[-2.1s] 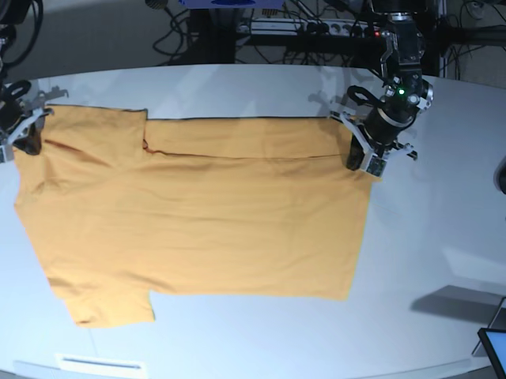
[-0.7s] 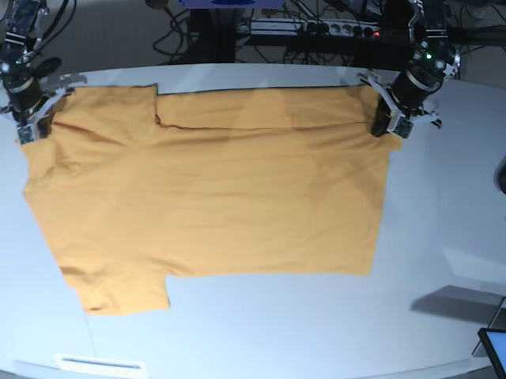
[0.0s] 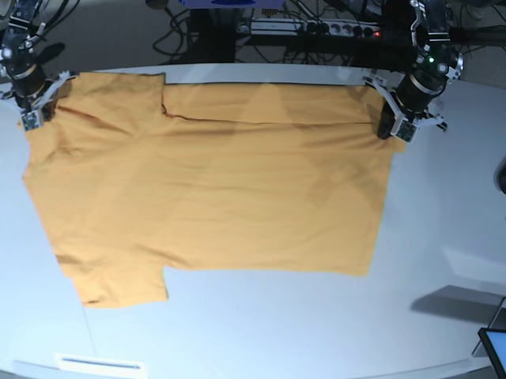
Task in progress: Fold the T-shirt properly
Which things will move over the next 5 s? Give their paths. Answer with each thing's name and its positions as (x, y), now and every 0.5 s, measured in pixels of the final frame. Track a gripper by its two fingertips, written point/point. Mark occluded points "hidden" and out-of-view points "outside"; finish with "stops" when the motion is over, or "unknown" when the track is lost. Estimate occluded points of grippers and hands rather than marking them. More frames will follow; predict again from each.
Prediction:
robot's left gripper: (382, 129)/(381, 129) (383, 130)/(382, 129) (385, 128)/(384, 127) (384, 127)/(383, 127) (390, 133)/(389, 132) (423, 170)/(410, 164) (451, 200)/(430, 194) (451, 197)/(430, 191) (451, 205)/(431, 199) (451, 196)/(431, 190) (451, 196)/(431, 190)
robot's right gripper: (52, 106)/(51, 106) (50, 102)/(50, 102) (46, 95)/(45, 95) (45, 113)/(38, 116) (16, 136)/(2, 142) outside outside (21, 214)/outside (47, 225)/(27, 226) (64, 233)/(44, 233) (49, 229)/(28, 230)

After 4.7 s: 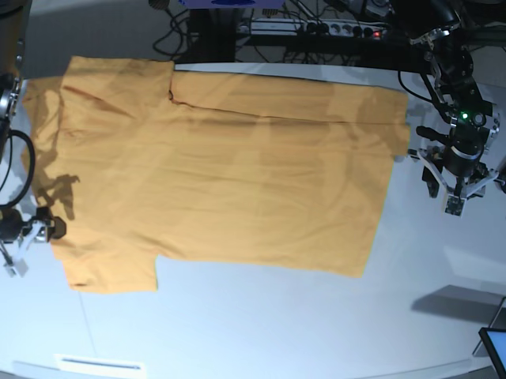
robot's left gripper: (451, 196)/(431, 190) (451, 195)/(431, 190) (451, 191)/(430, 185) (451, 191)/(430, 185) (453, 192)/(433, 186) (454, 194)/(433, 188) (455, 199)/(434, 194) (453, 212)/(434, 209) (434, 233)/(418, 233) (442, 250)/(411, 254) (415, 269)/(386, 273)
robot's right gripper: (63, 234)/(43, 234) (49, 229)/(28, 230) (51, 223)/(30, 223) (52, 231)/(32, 230) (59, 228)/(39, 227) (68, 231)/(51, 230) (61, 226)/(60, 226) stops

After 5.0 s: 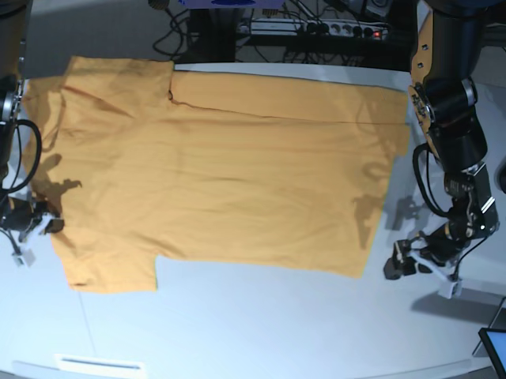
robot's left gripper: (415, 269)/(386, 273) (377, 271)/(349, 276) (366, 254)/(339, 259) (364, 255)/(337, 260) (350, 256)/(325, 257) (346, 251)/(342, 251) (365, 259)/(360, 258) (375, 258)/(370, 257) (380, 264)/(367, 262) (393, 249)/(362, 244) (385, 247)/(358, 250)
robot's right gripper: (61, 224)/(60, 224) (61, 224)/(60, 224) (61, 224)/(60, 224) (61, 222)/(60, 222) (61, 222)/(60, 222) (61, 222)/(60, 222) (63, 222)/(61, 223) (61, 235)/(60, 235) (61, 237)/(60, 237) (62, 235)/(61, 235) (63, 227)/(62, 227)

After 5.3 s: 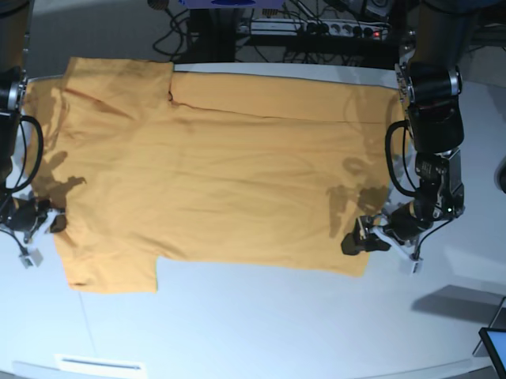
orange T-shirt: (202, 169) (202, 169) (202, 169) (203, 169) (207, 171) (213, 180) (213, 185) (214, 180) (214, 173) (214, 167) (212, 161)
robot's left gripper: (369, 246)/(342, 248) (357, 246)/(330, 248) (346, 245)/(320, 244) (337, 239)/(333, 239) (355, 242)/(354, 242) (360, 256)/(359, 256) (365, 257)/(364, 257) (374, 242)/(373, 241) (371, 236)/(370, 236) (375, 225)/(374, 224) (373, 216)/(372, 215)
robot's right gripper: (63, 227)/(62, 227) (63, 227)/(62, 227) (64, 226)/(62, 226) (64, 225)/(62, 225) (64, 229)/(63, 229) (65, 244)/(63, 244) (63, 253)/(61, 253) (62, 244)/(61, 245) (51, 234)/(50, 234) (54, 215)/(53, 215) (46, 206)/(44, 207)

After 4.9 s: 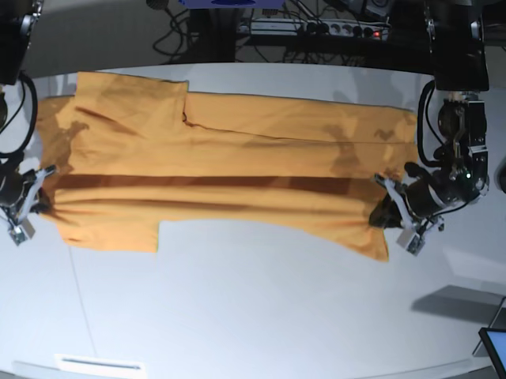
orange T-shirt: (212, 162) (214, 156) (214, 152) (217, 146) (222, 141) (229, 141) (233, 141) (240, 141) stops
robot's left gripper: (371, 219)/(370, 218) (379, 209)/(378, 208) (381, 203)/(380, 202) (387, 186)/(386, 185) (396, 178)/(395, 177) (399, 178)/(398, 177) (399, 181)/(398, 180) (404, 168)/(404, 167) (413, 176)/(401, 157) (397, 187)/(382, 164) (418, 225)/(397, 208)
robot's right gripper: (45, 209)/(44, 210) (44, 195)/(43, 196) (45, 183)/(43, 183) (57, 164)/(56, 165) (61, 156)/(59, 157) (70, 146)/(51, 156) (47, 160)/(13, 171) (57, 158)/(22, 170) stops

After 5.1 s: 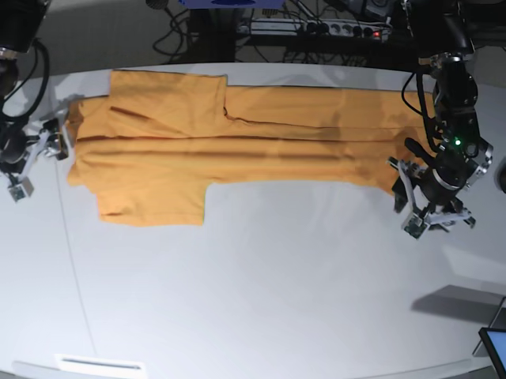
robot's left gripper: (419, 221)/(398, 205) (408, 211)/(397, 203) (420, 222)/(420, 222) (446, 232)/(446, 232) (450, 229)/(449, 229) stops
robot's right gripper: (63, 157)/(29, 168) (70, 160)/(36, 171) (68, 171)/(33, 182) (73, 184)/(38, 198) (100, 204)/(67, 221) (115, 204)/(83, 217) (125, 208)/(94, 218) (128, 209)/(107, 216) (119, 208)/(118, 208) (113, 209)/(111, 209) (94, 204)/(93, 205)

